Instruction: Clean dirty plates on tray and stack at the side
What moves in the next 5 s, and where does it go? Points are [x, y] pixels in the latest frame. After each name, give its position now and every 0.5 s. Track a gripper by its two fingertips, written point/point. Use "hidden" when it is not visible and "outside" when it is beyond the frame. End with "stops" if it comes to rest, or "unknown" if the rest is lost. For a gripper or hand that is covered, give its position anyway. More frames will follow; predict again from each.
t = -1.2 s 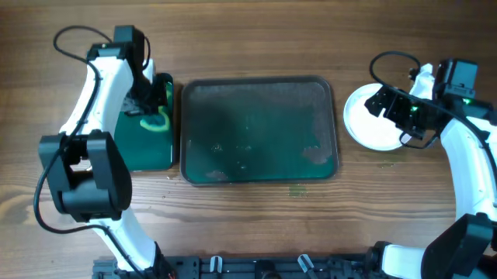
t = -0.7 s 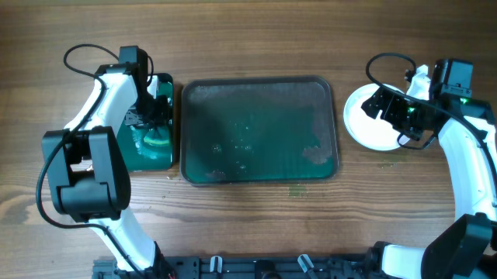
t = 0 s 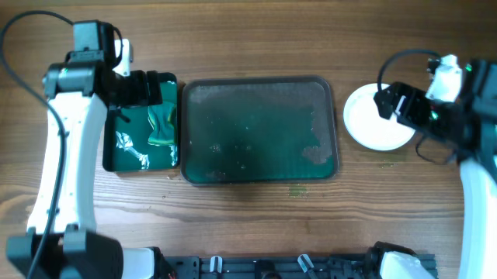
robot's left gripper: [115, 97]/[157, 92] [113, 95]/[156, 90] [113, 95]/[156, 90] [114, 95]/[156, 90] [114, 95]/[156, 90] [114, 95]/[156, 90] [113, 95]/[156, 90] [117, 98]/[162, 97] [136, 141]/[178, 144] [137, 147]/[178, 150] [137, 147]/[178, 150]
robot's right gripper: [377, 98]/[414, 110] [391, 125]/[438, 129] [396, 124]/[445, 131] [364, 131]/[409, 127] [349, 145]/[390, 139] stops

